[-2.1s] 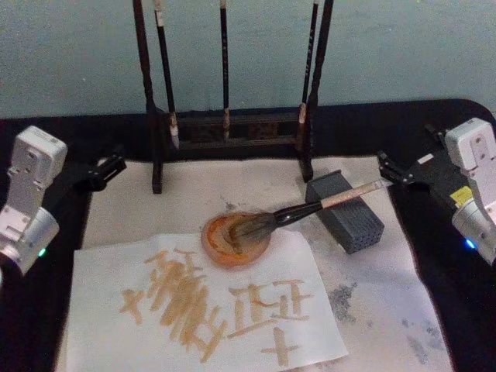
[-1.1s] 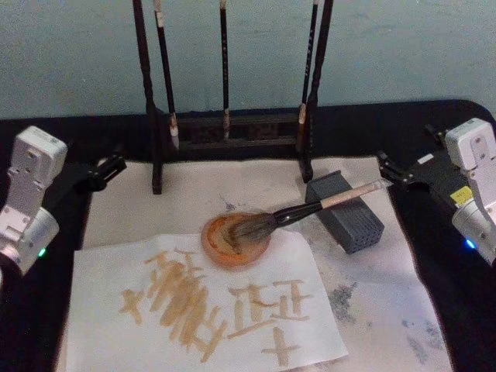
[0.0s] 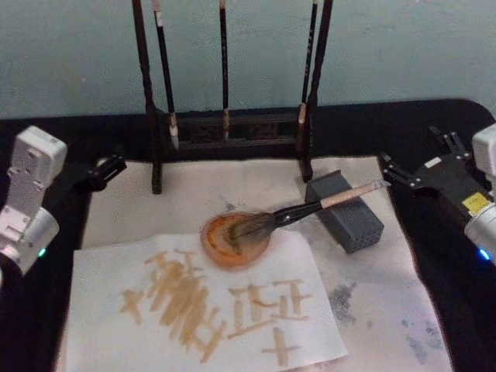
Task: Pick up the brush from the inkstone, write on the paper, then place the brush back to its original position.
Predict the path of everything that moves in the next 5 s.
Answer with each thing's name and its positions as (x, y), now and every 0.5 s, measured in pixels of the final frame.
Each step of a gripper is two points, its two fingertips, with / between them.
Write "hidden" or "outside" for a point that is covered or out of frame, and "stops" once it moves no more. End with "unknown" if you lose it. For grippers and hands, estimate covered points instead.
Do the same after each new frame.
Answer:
robot's right gripper: (384, 160)/(431, 135) (372, 180)/(418, 157) (365, 195)/(404, 184) (375, 191)/(402, 197) (384, 179)/(406, 196) (386, 181)/(404, 202) (383, 182)/(398, 205) (380, 175)/(392, 199) (376, 174)/(387, 199) (370, 177)/(380, 201) (369, 176)/(379, 201)

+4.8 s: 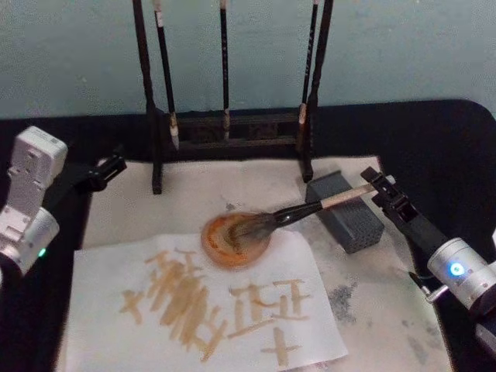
large calligraphy brush: (305, 209) (305, 209) (305, 209) (305, 209) (300, 209) (293, 208) (285, 205) (290, 194) (298, 202) (299, 215) (275, 228)
robot's right gripper: (368, 176)/(379, 201) (369, 178)/(378, 198) (373, 185)/(376, 193) (374, 187)/(376, 192) (373, 186)/(376, 191) (356, 176)/(360, 179) (339, 169)/(346, 169) (334, 148)/(342, 145) (318, 138)/(326, 134) (299, 148)/(307, 142) (268, 176)/(276, 168)

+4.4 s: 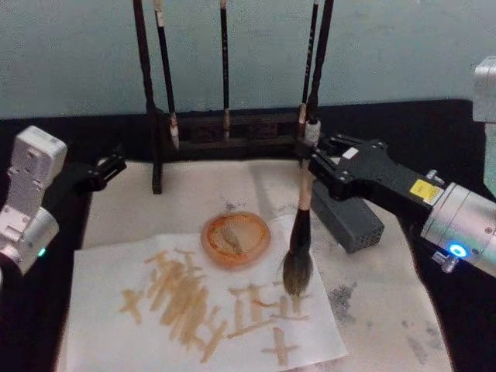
large calligraphy brush: (304, 212) (280, 226) (256, 239) (232, 252) (241, 250) (252, 246) (269, 236) (278, 234) (249, 243) (228, 255) (239, 253)
robot's right gripper: (302, 146)/(310, 140) (275, 170)/(283, 162) (241, 194)/(249, 185) (226, 199)/(234, 190) (238, 196)/(245, 187) (262, 193)/(269, 185) (280, 183)/(288, 175) (284, 175)/(291, 168) (243, 183)/(250, 175) (222, 201)/(229, 193) (242, 197)/(249, 189)

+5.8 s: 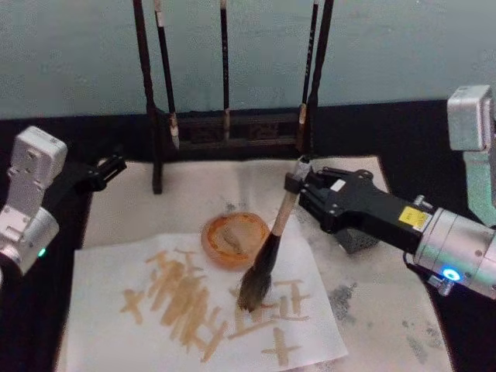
large calligraphy brush: (274, 238) (260, 228) (247, 218) (234, 201) (229, 171) (236, 156) (244, 160) (253, 163) (261, 165) (273, 169) (283, 173)
robot's right gripper: (292, 181)/(300, 175) (294, 176)/(301, 169) (255, 162)/(262, 155) (233, 136)/(241, 129) (232, 99)/(241, 94) (243, 89)/(251, 86) (252, 99)/(259, 96) (260, 111)/(267, 109) (280, 116)/(287, 114) (302, 121)/(309, 119) (316, 129)/(324, 127)

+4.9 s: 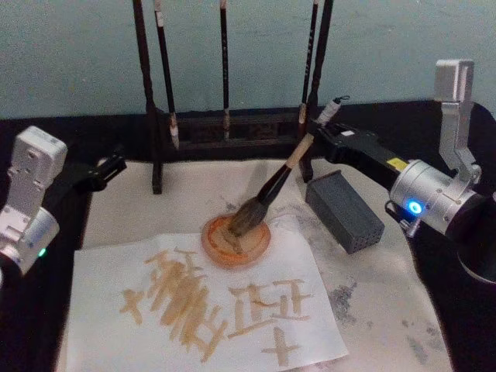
large calligraphy brush: (282, 172) (287, 178) (291, 186) (298, 190) (300, 189) (299, 187) (298, 186) (302, 189) (303, 193) (304, 196) (306, 210)
robot's right gripper: (314, 127)/(321, 125) (322, 137)/(330, 136) (335, 150)/(343, 150) (345, 163)/(353, 163) (345, 166)/(354, 166) (334, 169)/(360, 169) (327, 170)/(363, 167) (333, 177)/(371, 173) (341, 179)/(381, 172) (347, 181)/(388, 172) (346, 187)/(391, 169)

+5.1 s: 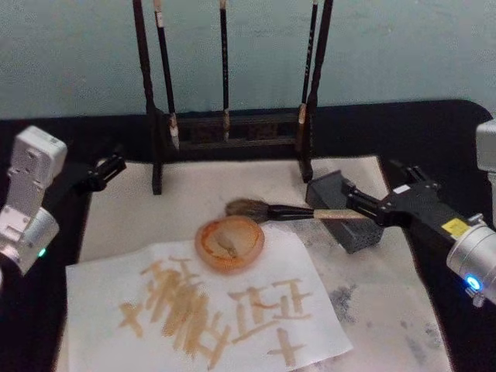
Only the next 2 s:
robot's right gripper: (347, 187)/(392, 169) (351, 182)/(398, 159) (334, 202)/(382, 170) (317, 232)/(365, 192) (318, 230)/(366, 191)

